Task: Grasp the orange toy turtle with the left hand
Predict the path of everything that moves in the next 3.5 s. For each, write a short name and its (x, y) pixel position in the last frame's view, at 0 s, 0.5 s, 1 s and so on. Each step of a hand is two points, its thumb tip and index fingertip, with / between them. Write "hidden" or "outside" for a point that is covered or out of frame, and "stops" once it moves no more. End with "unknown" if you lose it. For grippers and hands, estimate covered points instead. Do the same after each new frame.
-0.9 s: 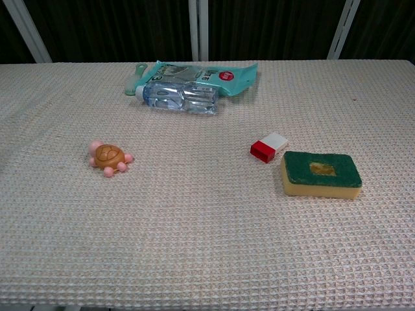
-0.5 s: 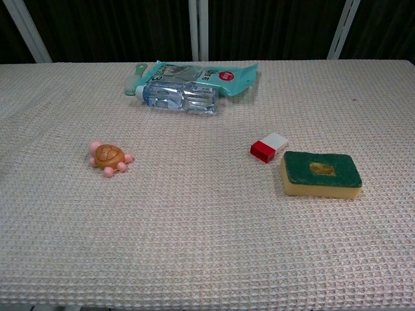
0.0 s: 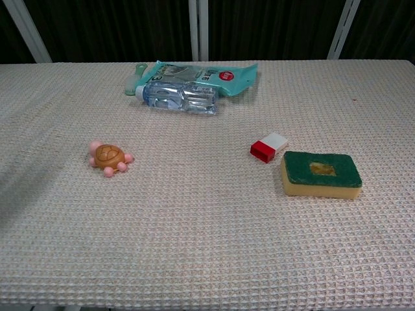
left robot hand: outside (69, 161)/(104, 110) (88, 164)/(113, 132) (98, 167)/(111, 148) (101, 167)/(111, 150) (95, 172)/(120, 141) (96, 167)/(117, 144) (104, 163)/(109, 148)

